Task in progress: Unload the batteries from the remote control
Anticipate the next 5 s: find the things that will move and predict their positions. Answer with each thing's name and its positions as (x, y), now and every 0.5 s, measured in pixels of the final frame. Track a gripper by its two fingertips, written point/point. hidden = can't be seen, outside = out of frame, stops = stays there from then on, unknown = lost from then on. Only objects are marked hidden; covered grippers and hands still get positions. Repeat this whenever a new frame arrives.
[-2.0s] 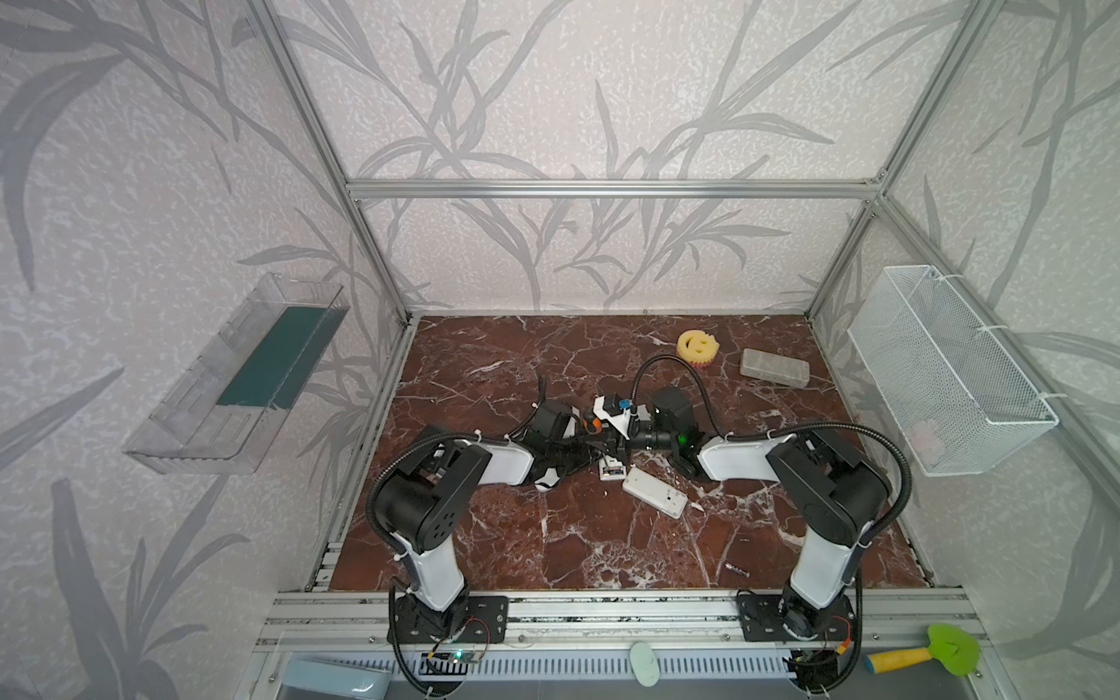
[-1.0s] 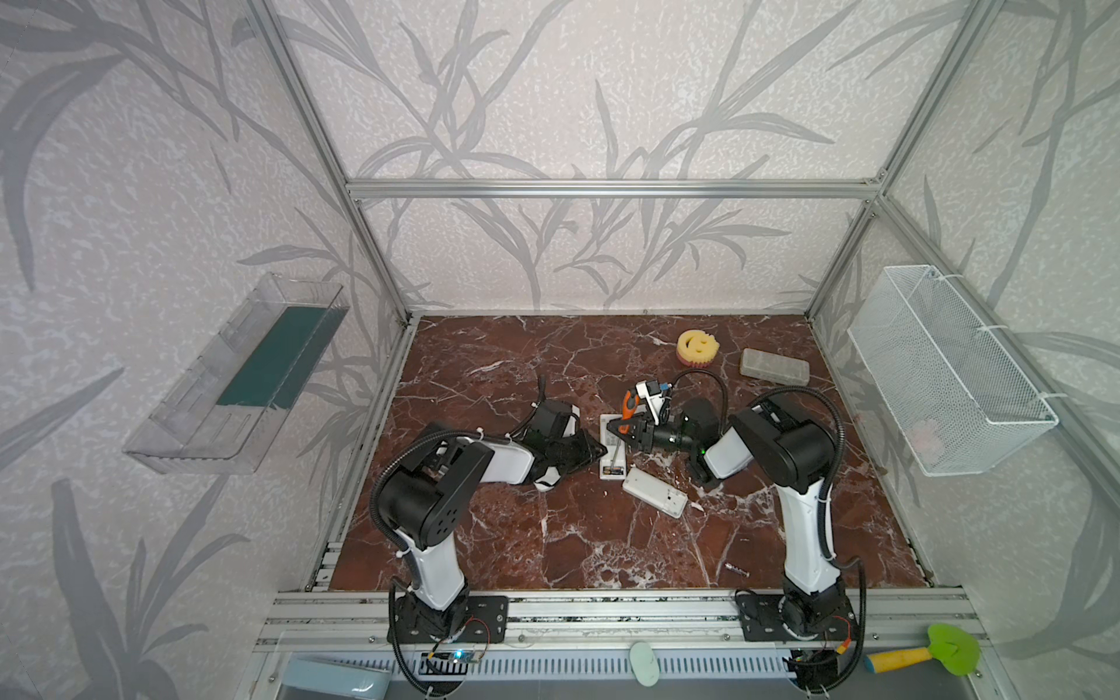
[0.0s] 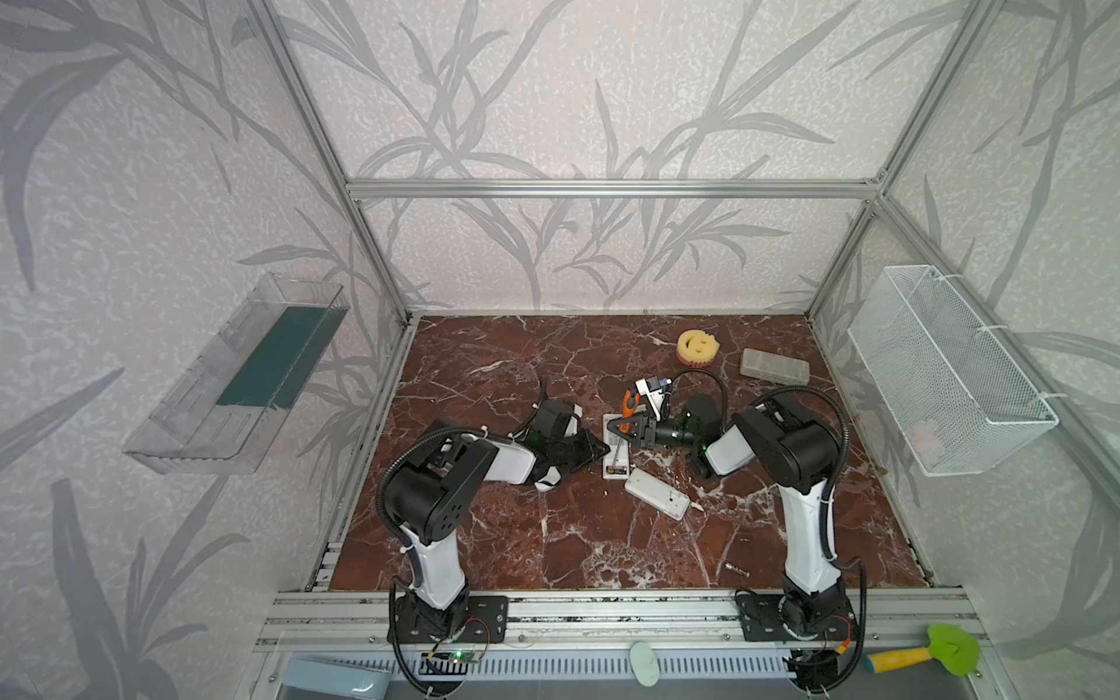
robot's right gripper: (607, 428)/(608, 427) (606, 431)/(607, 430) (610, 439)/(610, 437) (622, 411)/(627, 409) (614, 414)/(620, 411) (599, 405)/(604, 403) (600, 407)/(606, 404) (597, 418)/(604, 415) (594, 428)/(599, 424) stops

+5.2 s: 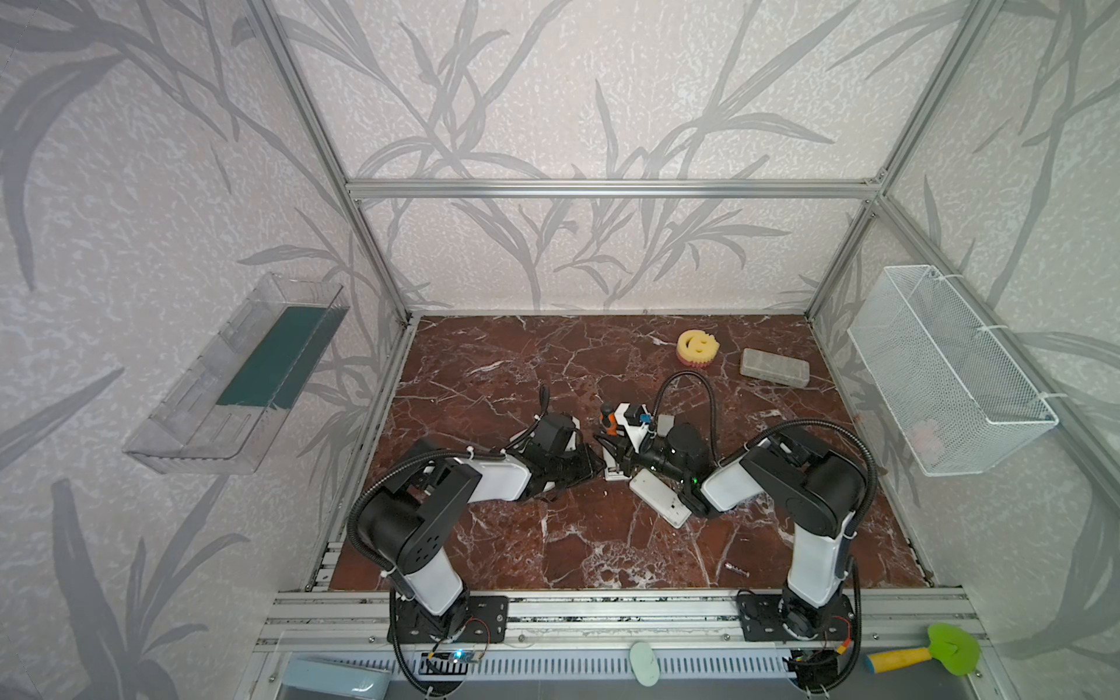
orange-handled screwdriver: (613, 436) (613, 432) (613, 435) (620, 426) (653, 413) (676, 415) (682, 421) (686, 407) (685, 397) (680, 397) (673, 407)
robot's left gripper: (599, 469)/(607, 465) (599, 469)/(607, 465) (599, 469)/(607, 465) (597, 467)/(605, 464) (618, 408)/(626, 408) (629, 431)/(638, 433) (606, 429)/(616, 433) (614, 414)/(628, 420) (668, 429)/(681, 440) (668, 436)/(669, 436) (666, 442)/(666, 442)
robot's right gripper: (594, 434)/(598, 428) (594, 431)/(597, 426) (593, 433)/(596, 427) (596, 430)/(599, 424) (639, 395)/(646, 391) (667, 413)/(673, 410) (666, 414)/(673, 412) (668, 396)/(674, 396) (667, 394)/(673, 394) (671, 386)/(688, 388) (670, 397)/(687, 400)

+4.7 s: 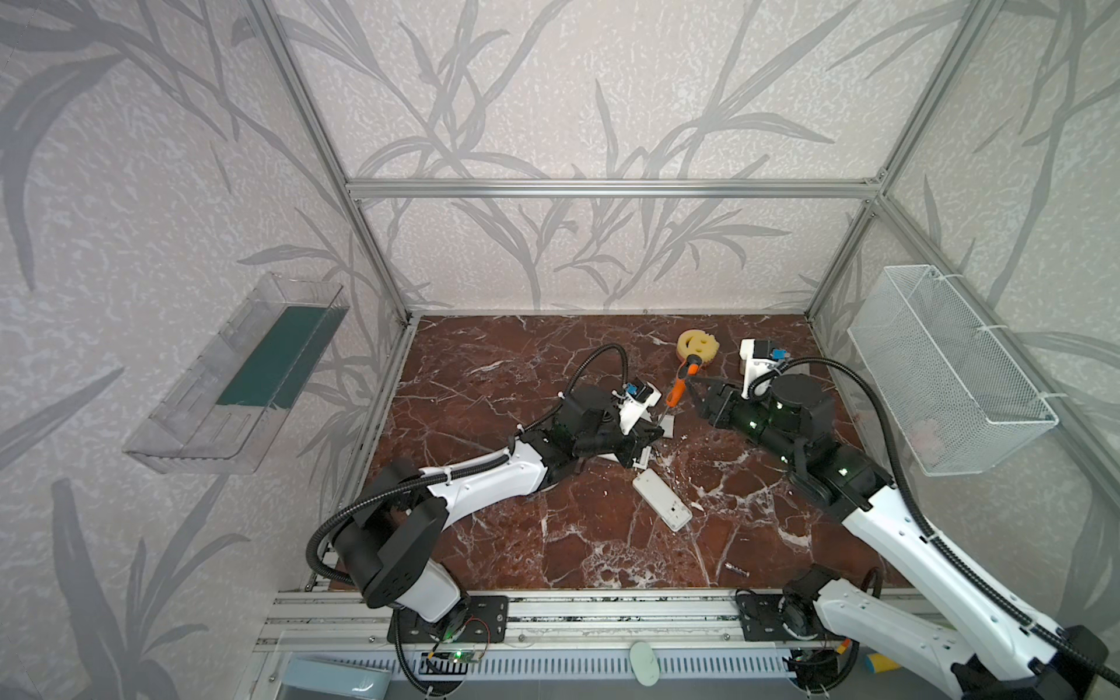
orange-handled screwdriver: (675, 397) (672, 413) (668, 424) (666, 416) (668, 416) (684, 421) stops
robot's left gripper: (663, 434)/(663, 434) (662, 444)/(663, 445) (592, 410)/(607, 411) (585, 431)/(601, 428) (583, 446)/(598, 442) (584, 453)/(596, 448) stops
robot's right gripper: (685, 381)/(702, 384) (670, 400)/(674, 401) (651, 419)/(658, 419) (654, 409)/(662, 408) (656, 411)/(664, 411) (672, 413)/(678, 416) stops

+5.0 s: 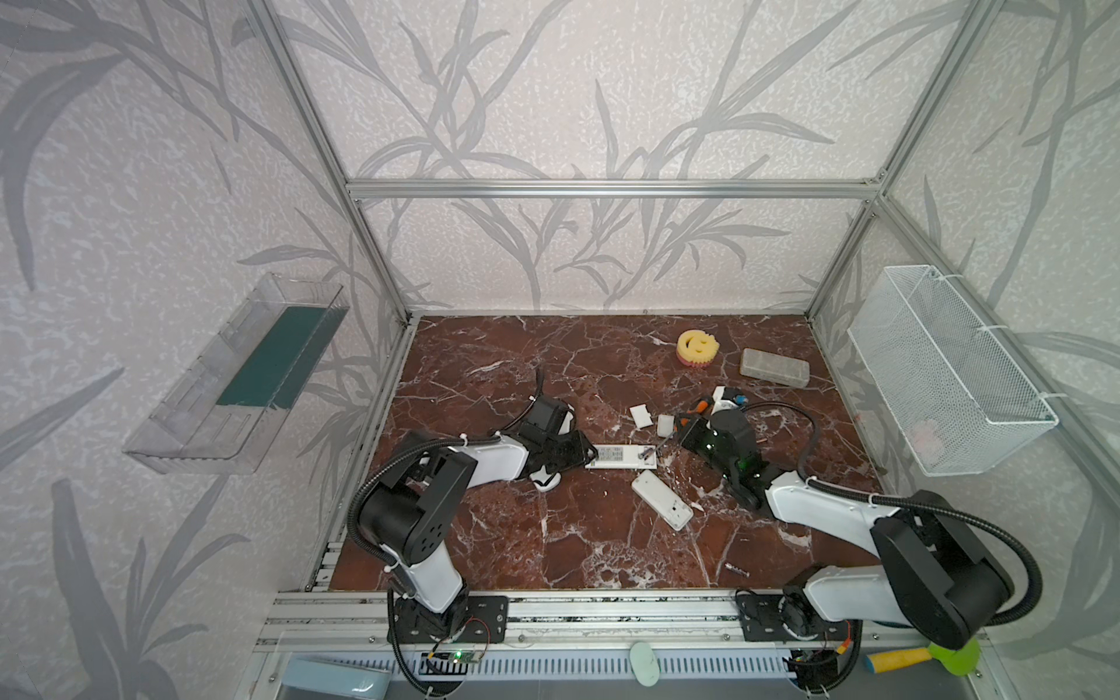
orange-handled screwdriver: (689, 423) (686, 422) (684, 419) (683, 417) (676, 422) (672, 421) (665, 410) (646, 420) (631, 428) (619, 433) (608, 439)
robot's right gripper: (676, 416)/(681, 419) (673, 417)/(679, 419) (673, 409)/(679, 412) (672, 406)/(678, 408) (663, 421)/(669, 422) (661, 413)/(668, 415) (658, 403)/(665, 402) (638, 421)/(645, 418) (626, 429)/(633, 425) stops

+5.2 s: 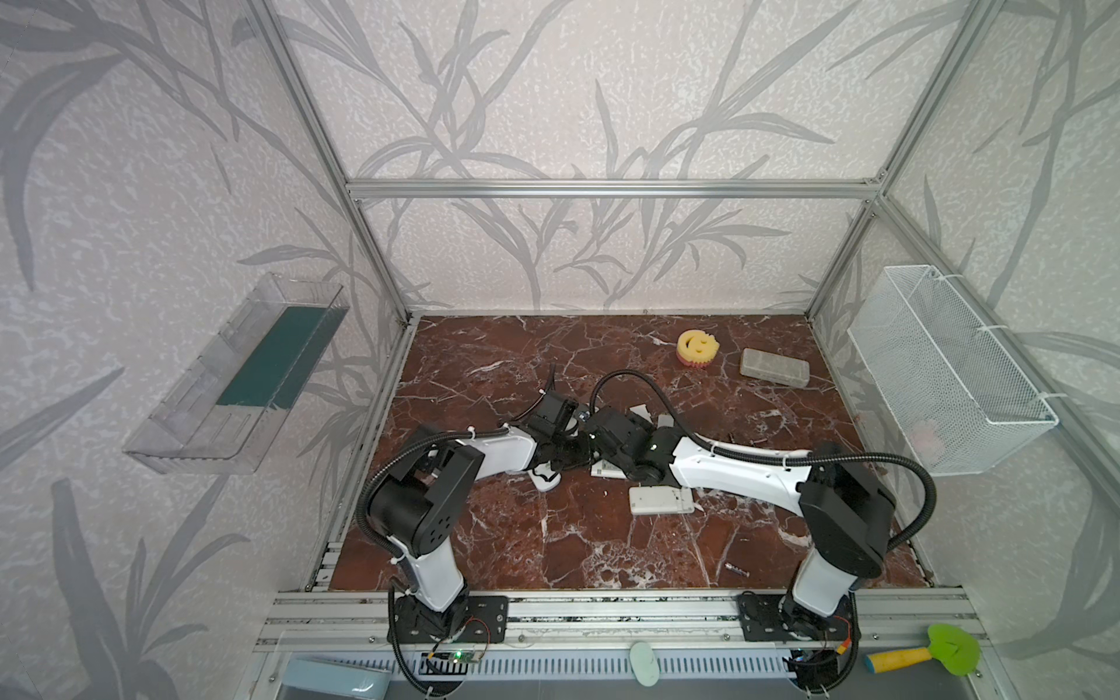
orange-handled screwdriver: (604, 441) (611, 433) (620, 425) (624, 417) (626, 411) (596, 459) (595, 471) (609, 471) stops
robot's left gripper: (594, 460)/(604, 457) (594, 460)/(604, 457) (594, 460)/(604, 457) (593, 460)/(604, 457) (549, 426)/(577, 423) (503, 449)/(544, 440) (515, 453)/(547, 444) (524, 453)/(546, 448) (530, 443)/(549, 437) (540, 432)/(559, 424) (541, 433)/(560, 426)
robot's right gripper: (620, 430)/(624, 424) (612, 427)/(618, 421) (628, 424)/(634, 419) (630, 416)/(636, 411) (623, 410)/(630, 406) (583, 473)/(589, 470) (580, 481)/(586, 478) (602, 458)/(617, 449) (589, 454)/(604, 448) (558, 473)/(573, 471) (558, 464)/(563, 464)

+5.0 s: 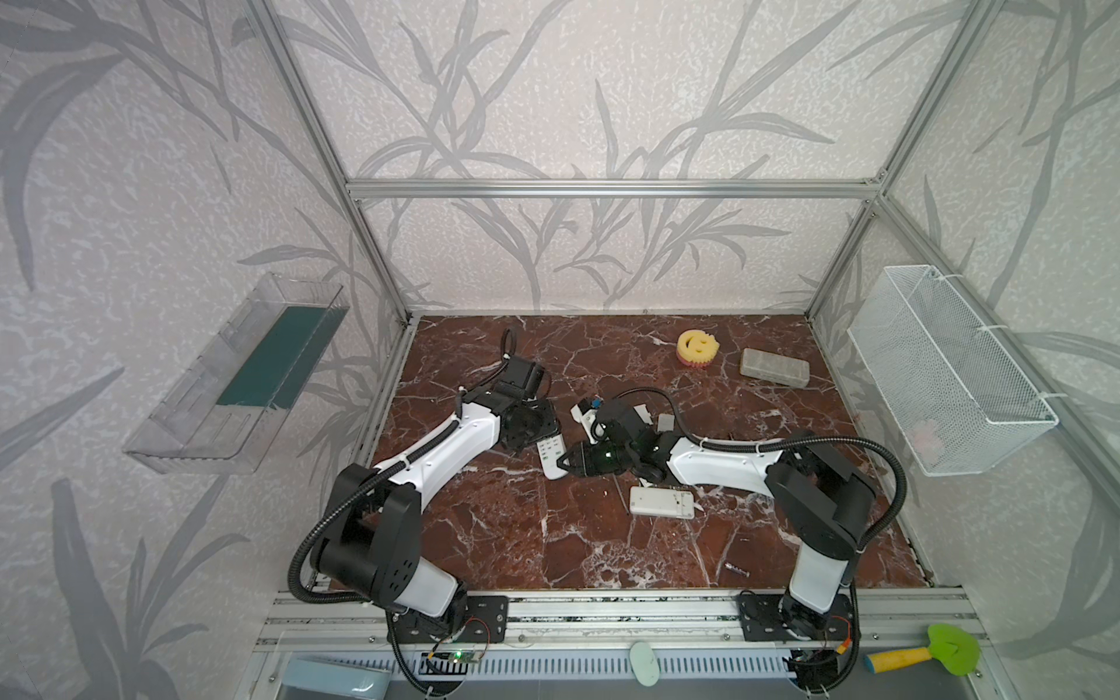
white remote with green buttons: (549, 448) (549, 450) (550, 449) (556, 440) (564, 419) (566, 405) (564, 408) (563, 409) (565, 413) (559, 428) (551, 439)
small white battery cover: hidden hidden hidden (572, 455) (583, 435) (587, 419) (585, 423) (584, 426) (586, 430) (588, 449) (589, 460)
robot's left gripper: (541, 433)/(560, 426) (530, 436)/(551, 420) (534, 444)/(545, 429) (542, 426)/(546, 422) (556, 399)/(558, 397) (553, 390)/(555, 389) (553, 397)/(554, 396) (550, 397)/(552, 395) (549, 401)/(551, 399) (548, 416)/(550, 414) (538, 426)/(541, 424)
robot's right gripper: (558, 464)/(563, 464) (564, 466)/(570, 461) (563, 471)/(568, 465) (568, 457)/(591, 437) (581, 437)/(599, 438) (574, 434)/(585, 441) (585, 417)/(597, 424) (583, 413)/(592, 419) (583, 419)/(591, 426) (581, 437)/(592, 442) (575, 435)/(587, 438)

